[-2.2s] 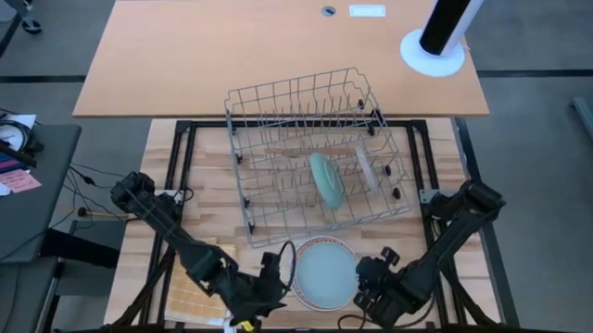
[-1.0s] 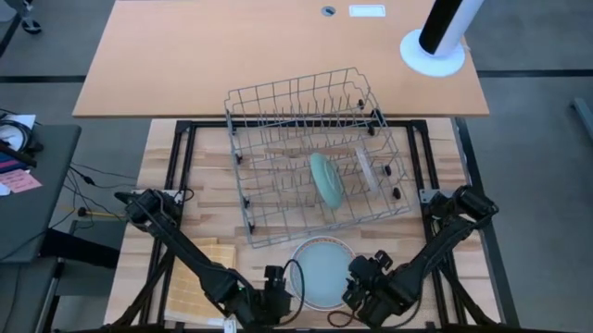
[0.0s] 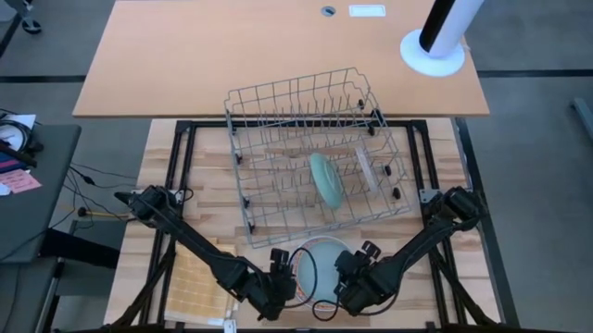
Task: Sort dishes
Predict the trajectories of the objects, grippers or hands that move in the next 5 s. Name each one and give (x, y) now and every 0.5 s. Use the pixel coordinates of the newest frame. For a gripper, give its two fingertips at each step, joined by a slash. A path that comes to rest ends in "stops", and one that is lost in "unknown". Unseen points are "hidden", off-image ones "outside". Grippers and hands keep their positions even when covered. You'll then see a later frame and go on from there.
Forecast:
left gripper: (296, 278)/(292, 293) (298, 276)/(294, 289) (301, 273)/(296, 286) (305, 270)/(299, 283) (306, 270)/(301, 280) (307, 270)/(303, 278) (307, 271)/(304, 278) (307, 271)/(304, 278) (308, 273)/(306, 280) (309, 270)/(306, 277) (307, 265)/(305, 271)
right gripper: (344, 265)/(336, 280) (340, 263)/(332, 278) (338, 261)/(331, 276) (337, 259)/(330, 273) (341, 259)/(332, 273) (353, 261)/(346, 278) (350, 260)/(342, 278) (348, 259)/(340, 277) (348, 259)/(341, 275) (348, 257)/(342, 274) (348, 254)/(342, 273)

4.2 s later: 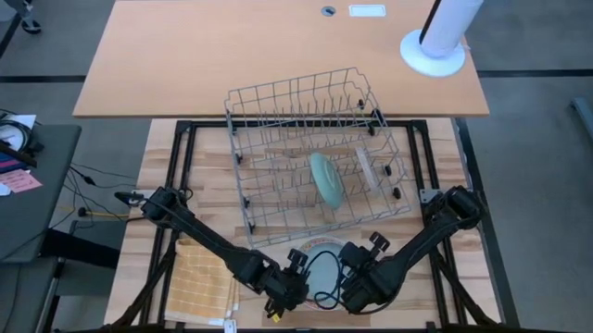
pale blue-grey plate: (327, 272) (326, 270) (325, 269) (324, 267) (323, 266) (321, 264) (314, 249) (309, 187) (298, 172) (289, 157) (291, 137)
left gripper: (309, 274)/(307, 281) (308, 268)/(306, 275) (306, 263)/(305, 269) (305, 257)/(304, 263) (304, 249)/(303, 254) (304, 241)/(301, 246) (301, 226)/(298, 230) (305, 174)/(302, 179) (301, 153)/(298, 157) (291, 129)/(287, 133) (286, 105)/(283, 109)
right gripper: (348, 259)/(342, 275) (348, 256)/(342, 273) (348, 253)/(342, 272) (348, 250)/(342, 271) (354, 245)/(347, 267) (359, 241)/(353, 263) (368, 239)/(362, 262) (376, 238)/(369, 262) (379, 229)/(371, 253) (378, 217)/(369, 240) (371, 206)/(361, 228)

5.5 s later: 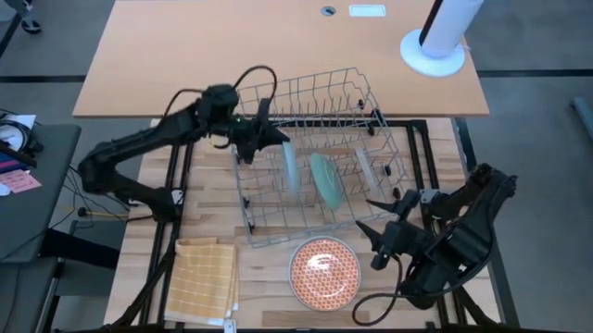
pale blue-grey plate: (291, 167) (289, 173) (287, 179) (285, 186) (282, 190) stops
left gripper: (290, 139)/(287, 142) (288, 149)/(286, 152) (285, 159)/(283, 162) (282, 164)/(279, 169) (279, 162)/(275, 169) (267, 167)/(264, 178) (257, 196)/(255, 208) (254, 228)/(251, 238) (248, 270)/(244, 280) (245, 282)/(238, 292) (238, 233)/(234, 245)
right gripper: (365, 200)/(356, 221) (362, 188)/(351, 208) (360, 181)/(347, 200) (360, 181)/(347, 200) (360, 183)/(347, 201) (361, 187)/(348, 206) (356, 210)/(343, 227) (347, 244)/(334, 257) (361, 273)/(351, 288) (344, 282)/(334, 293) (343, 286)/(333, 296)

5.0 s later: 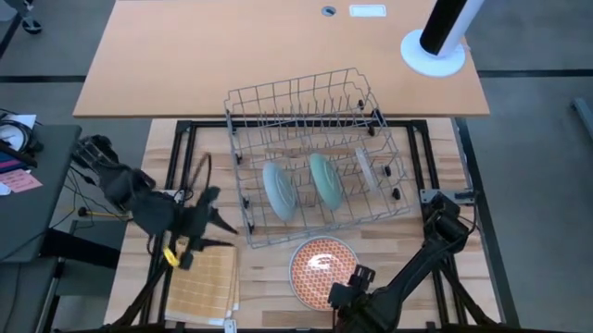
left gripper: (238, 233)/(234, 245) (244, 213)/(241, 223) (250, 217)/(250, 226) (270, 229)/(271, 238) (290, 241)/(292, 250) (289, 234)/(290, 241) (287, 228)/(289, 233) (288, 225)/(289, 230) (295, 239)/(296, 243) (298, 245)/(298, 248) (296, 249)/(295, 252)
right gripper: (343, 286)/(333, 296) (347, 287)/(339, 297) (355, 277)/(349, 288) (375, 273)/(371, 285) (395, 268)/(392, 282) (379, 265)/(376, 277) (364, 262)/(360, 272) (351, 260)/(347, 268) stops

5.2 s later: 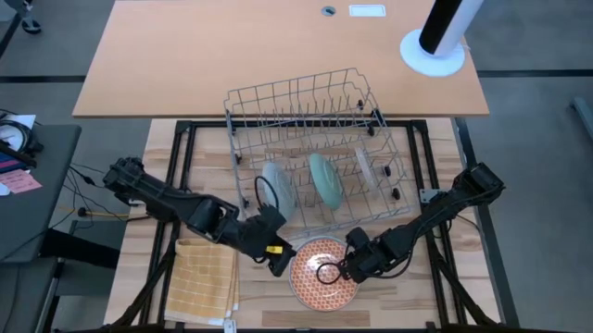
orange patterned plate: (323, 275) (323, 277) (323, 277) (323, 277) (323, 277) (324, 275) (327, 273) (330, 271) (333, 269) stops
turquoise patterned plate: (323, 272) (323, 272) (323, 272) (323, 272) (323, 272) (324, 272) (325, 272) (327, 272) (332, 271) (339, 270) (339, 270)
left gripper: (296, 252)/(296, 255) (295, 257)/(293, 261) (295, 270)/(294, 274) (297, 280)/(296, 284) (300, 281)/(299, 286) (303, 278)/(302, 283) (305, 275)/(304, 281) (307, 272)/(306, 278) (310, 270)/(309, 276) stops
right gripper: (347, 260)/(344, 268) (347, 259)/(344, 267) (347, 259)/(344, 267) (347, 259)/(344, 267) (347, 259)/(344, 267) (347, 259)/(344, 268) (347, 260)/(344, 268) (347, 260)/(344, 268) (347, 260)/(343, 268) (347, 260)/(343, 268) (359, 259)/(356, 268)

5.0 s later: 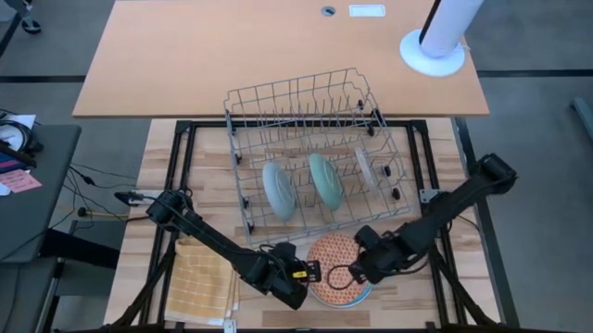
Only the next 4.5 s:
orange patterned plate: (336, 267) (346, 279) (359, 277) (372, 274) (365, 258) (365, 228) (343, 209) (322, 203) (330, 229) (355, 204)
left gripper: (314, 269)/(313, 275) (321, 277)/(320, 283) (331, 270)/(330, 275) (342, 263)/(340, 267) (330, 238)/(328, 244) (279, 185)/(277, 189) (265, 173)/(263, 176) (261, 171)/(259, 175) (259, 169)/(257, 172) (257, 167)/(256, 171)
right gripper: (359, 259)/(356, 268) (406, 259)/(401, 270) (394, 266)/(394, 273) (383, 273)/(386, 277) (376, 260)/(379, 263) (375, 226)/(378, 229) (352, 203)/(355, 204) (331, 193)/(334, 192) (342, 217)/(345, 215) (381, 196)/(383, 192)

